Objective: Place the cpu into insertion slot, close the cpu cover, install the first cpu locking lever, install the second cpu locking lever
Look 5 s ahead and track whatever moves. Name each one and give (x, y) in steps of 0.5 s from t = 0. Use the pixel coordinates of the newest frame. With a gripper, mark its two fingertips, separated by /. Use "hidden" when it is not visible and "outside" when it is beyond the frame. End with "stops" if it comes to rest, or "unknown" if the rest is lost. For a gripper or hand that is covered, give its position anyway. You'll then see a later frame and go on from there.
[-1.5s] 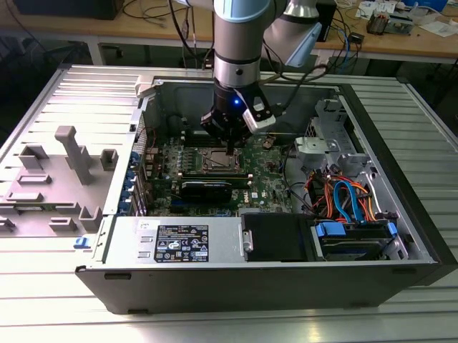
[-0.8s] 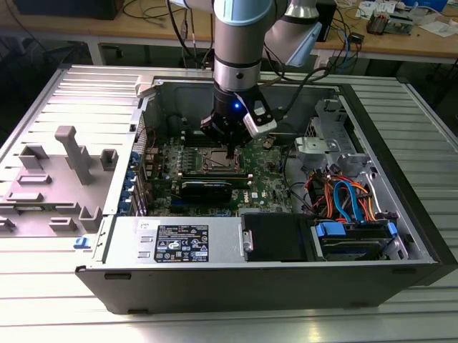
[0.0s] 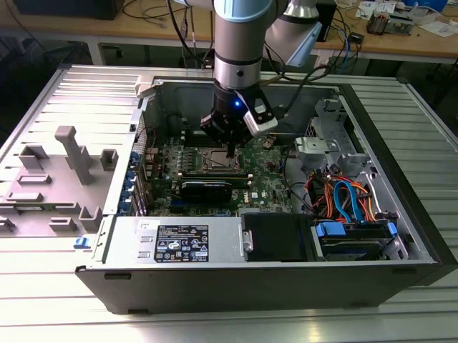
gripper: (230, 154)/(230, 154) (230, 156)/(230, 156) (231, 157)/(230, 157) (231, 159)/(230, 159) (228, 162)/(228, 162) (217, 163)/(217, 163) stops

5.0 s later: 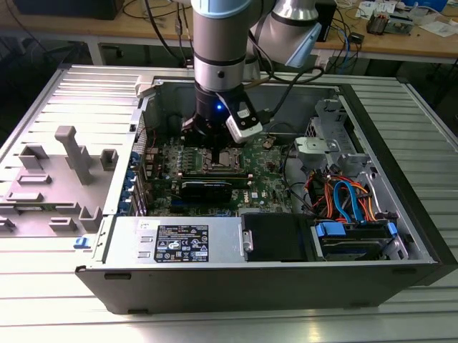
gripper: (215, 160)/(215, 160) (215, 159)/(215, 159) (213, 161)/(212, 161) (212, 167)/(212, 167) (211, 169)/(210, 169) (212, 162)/(212, 162) (214, 162)/(214, 162) (214, 162)/(214, 162) (214, 163)/(213, 163) (210, 164)/(210, 164) (209, 167)/(209, 167)

